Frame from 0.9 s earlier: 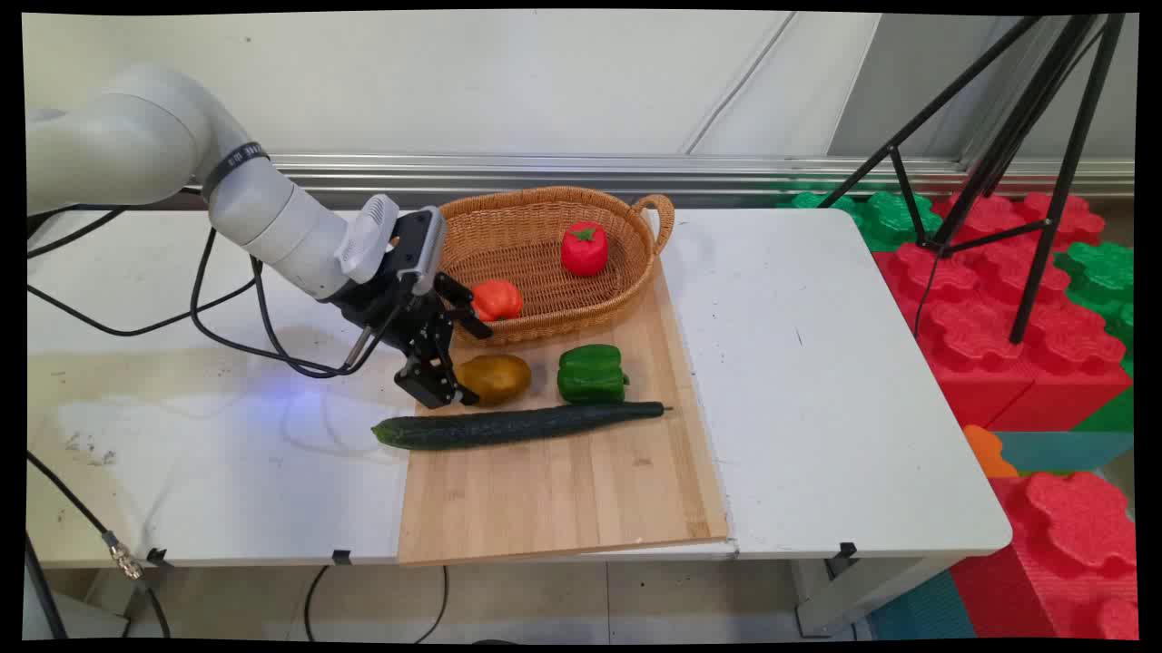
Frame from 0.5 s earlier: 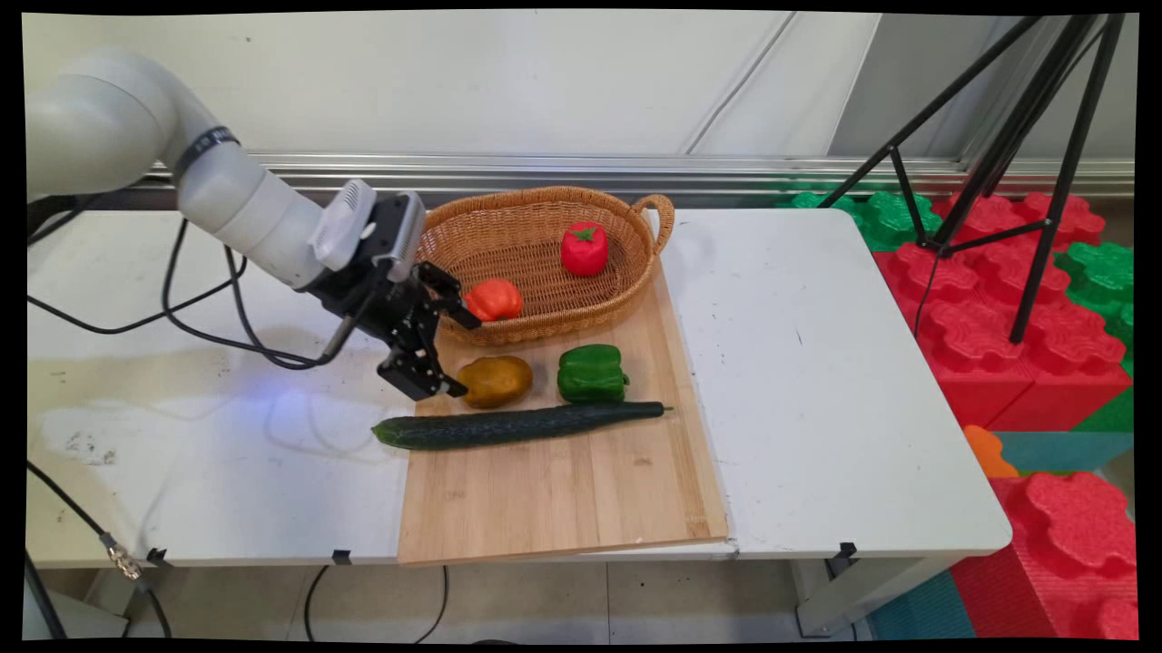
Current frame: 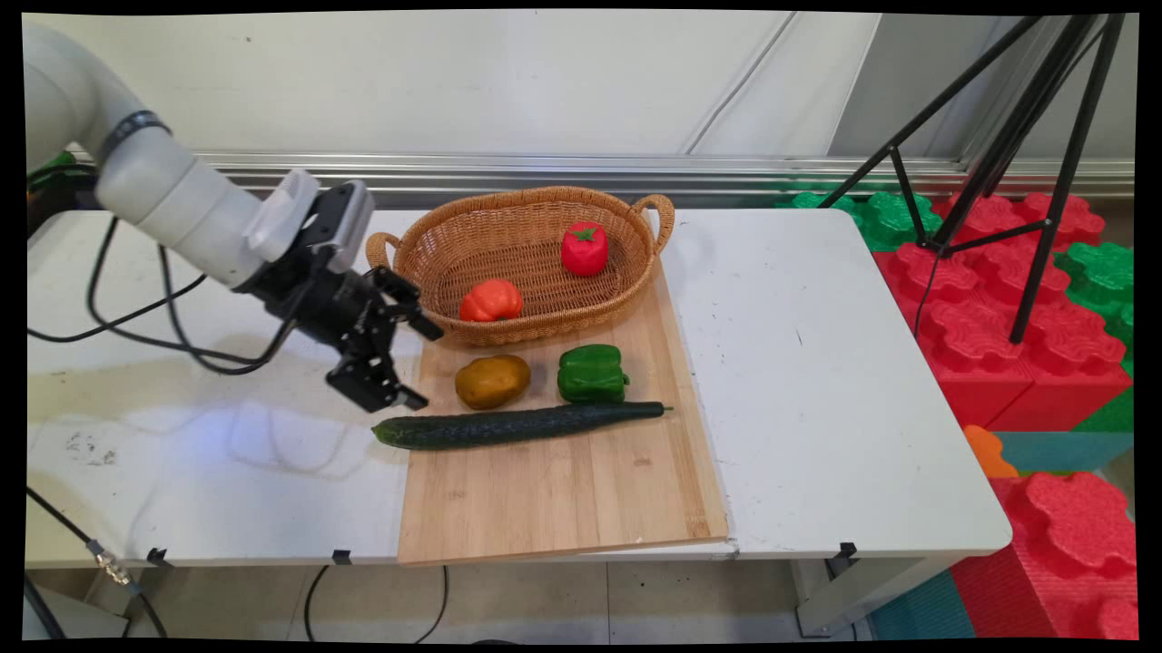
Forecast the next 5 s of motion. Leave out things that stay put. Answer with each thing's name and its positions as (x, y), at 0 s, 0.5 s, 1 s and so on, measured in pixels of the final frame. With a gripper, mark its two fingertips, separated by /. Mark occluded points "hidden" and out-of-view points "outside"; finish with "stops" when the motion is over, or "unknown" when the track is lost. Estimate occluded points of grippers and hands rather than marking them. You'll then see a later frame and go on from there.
long dark green cucumber: (517, 424) (517, 424) (518, 425) (519, 426) (519, 426) (519, 400) (519, 375) (517, 327) (513, 255) (519, 233) (527, 234)
black robot gripper: (439, 334)/(425, 403) (404, 371)/(387, 442) (410, 388)/(396, 447) (419, 404)/(408, 450) (429, 419)/(419, 453) (420, 397)/(411, 430) (412, 374)/(403, 406) (403, 333)/(395, 363) (404, 267)/(397, 297) (423, 240)/(417, 268) (438, 236)/(432, 263)

